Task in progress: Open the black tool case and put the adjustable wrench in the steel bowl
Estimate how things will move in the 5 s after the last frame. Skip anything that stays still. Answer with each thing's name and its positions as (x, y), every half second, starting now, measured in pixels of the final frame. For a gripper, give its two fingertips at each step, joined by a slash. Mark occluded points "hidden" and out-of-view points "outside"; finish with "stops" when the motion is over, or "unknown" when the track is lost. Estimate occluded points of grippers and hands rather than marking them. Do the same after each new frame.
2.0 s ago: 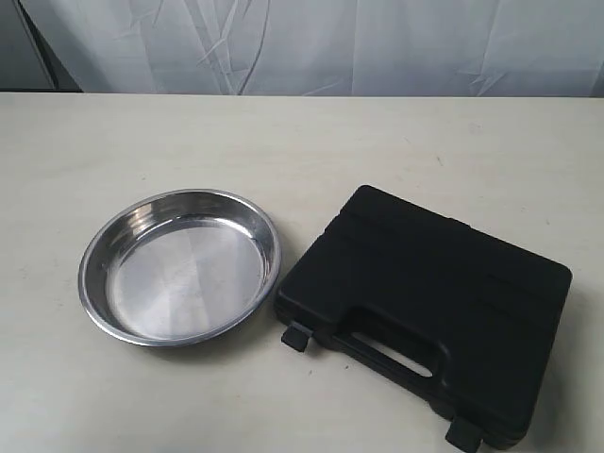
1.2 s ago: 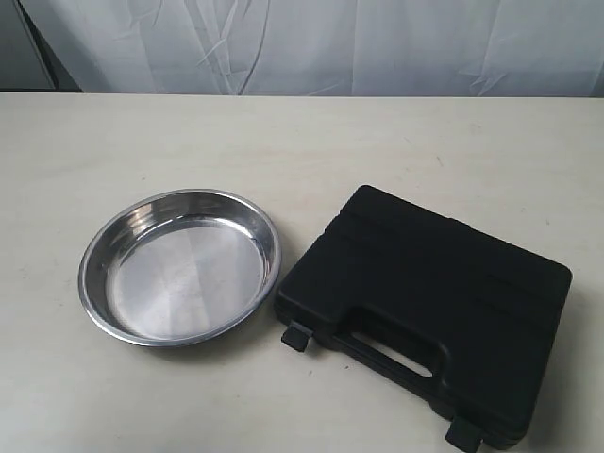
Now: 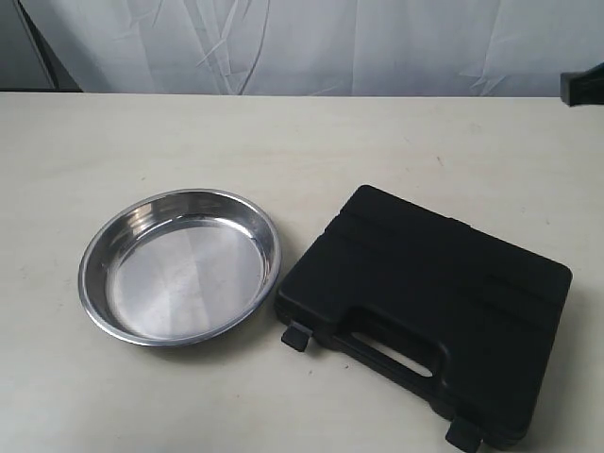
black tool case: (425, 311) (425, 311) (425, 311) (425, 311) (425, 311) (425, 311) (435, 315) (458, 309) (488, 286) (496, 274) (499, 267)
adjustable wrench with black handle: hidden hidden hidden hidden hidden hidden hidden (460, 317) (479, 313) (484, 311) (484, 311)
robot's right gripper: outside (458, 262)/(458, 262) (378, 409)/(378, 409) (361, 431)/(387, 380) (356, 415)/(383, 364) (367, 396)/(375, 380) (375, 379)/(385, 362) (422, 315)/(432, 297) (527, 201)/(536, 190) (563, 152)/(563, 152) (596, 116)/(596, 116)

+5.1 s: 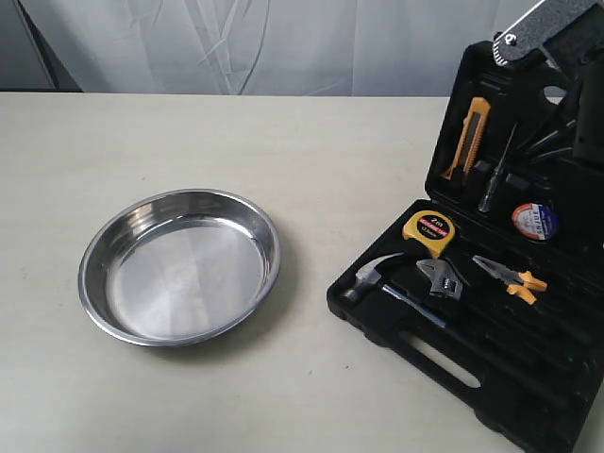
black tool case: (500, 266) (500, 279) (500, 287) (500, 287) (500, 287) (500, 287) (498, 286) (492, 284) stops
adjustable wrench with black handle: (484, 311) (484, 311) (484, 311) (484, 311) (484, 311) (484, 311) (481, 310) (473, 306) stops
robot's right gripper: (601, 108)/(601, 108) outside (484, 233)/(484, 233) (478, 282)/(478, 282) (452, 307)/(495, 279) (454, 339)/(492, 307) (452, 342)/(490, 311) (435, 340)/(471, 306) (436, 324)/(472, 289) (391, 288)/(392, 288) (524, 347)/(524, 347)

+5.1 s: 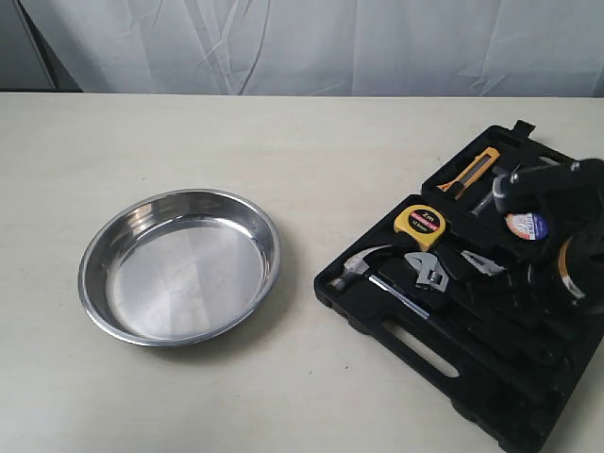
adjustable wrench with black handle: (469, 306) (469, 306) (469, 306) (468, 304) (468, 301) (467, 301) (466, 299) (437, 257) (340, 230) (191, 240) (192, 253)
robot's right gripper: (537, 315)/(537, 315) (442, 281)/(442, 281) (424, 310)/(451, 289) (427, 310)/(448, 293) (440, 297)/(463, 280) (436, 331)/(466, 305) (442, 329)/(457, 315) (436, 292)/(454, 280) (294, 206)/(313, 196) (142, 261)/(161, 250) (143, 266)/(161, 254)

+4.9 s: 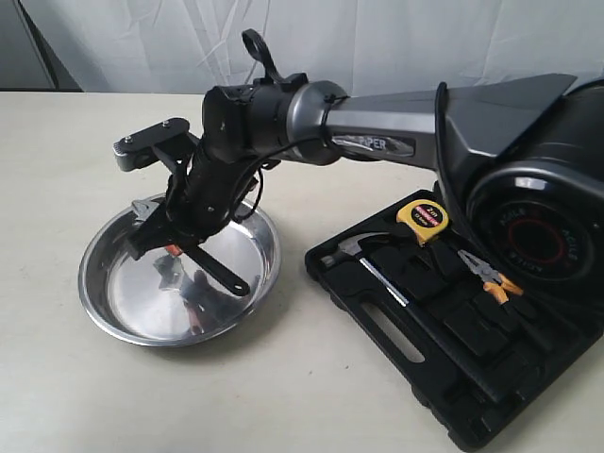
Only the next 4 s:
adjustable wrench with black handle: (191, 247) (194, 270) stops
robot's right gripper: (142, 264)/(160, 252) (143, 284)/(174, 265) (186, 192)/(186, 192) (397, 268)/(397, 268) outside outside outside outside outside

